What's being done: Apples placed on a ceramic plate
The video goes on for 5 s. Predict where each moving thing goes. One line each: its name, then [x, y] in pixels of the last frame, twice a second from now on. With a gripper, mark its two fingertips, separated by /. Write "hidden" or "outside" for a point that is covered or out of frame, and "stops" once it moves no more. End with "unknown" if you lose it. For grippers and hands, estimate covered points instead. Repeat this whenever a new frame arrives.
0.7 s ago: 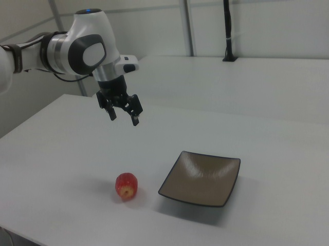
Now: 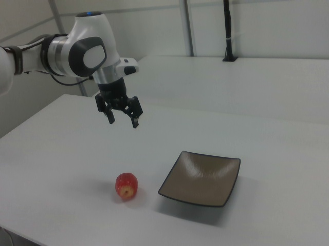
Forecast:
red apple: [126, 187] [126, 187] [126, 187] [126, 187] [126, 187] [132, 177] [150, 154] [165, 138] [174, 138] [205, 167] [211, 178]
gripper: [136, 127]/[114, 123] [131, 144]/[106, 144] [136, 162]/[110, 165] [139, 174]/[113, 179] [134, 182]/[115, 186] [134, 179]/[116, 183] [150, 148]/[132, 153] [174, 134]/[157, 139] [181, 134]/[164, 141] [189, 131]/[165, 141] [190, 131]/[164, 141]

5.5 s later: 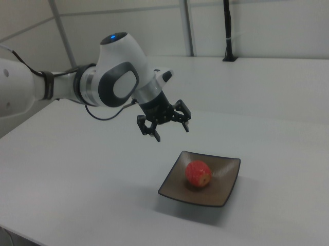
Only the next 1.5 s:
gripper: [188, 131]/[162, 140] [156, 126]/[130, 124] [132, 125]/[109, 121] [133, 125]/[110, 121]

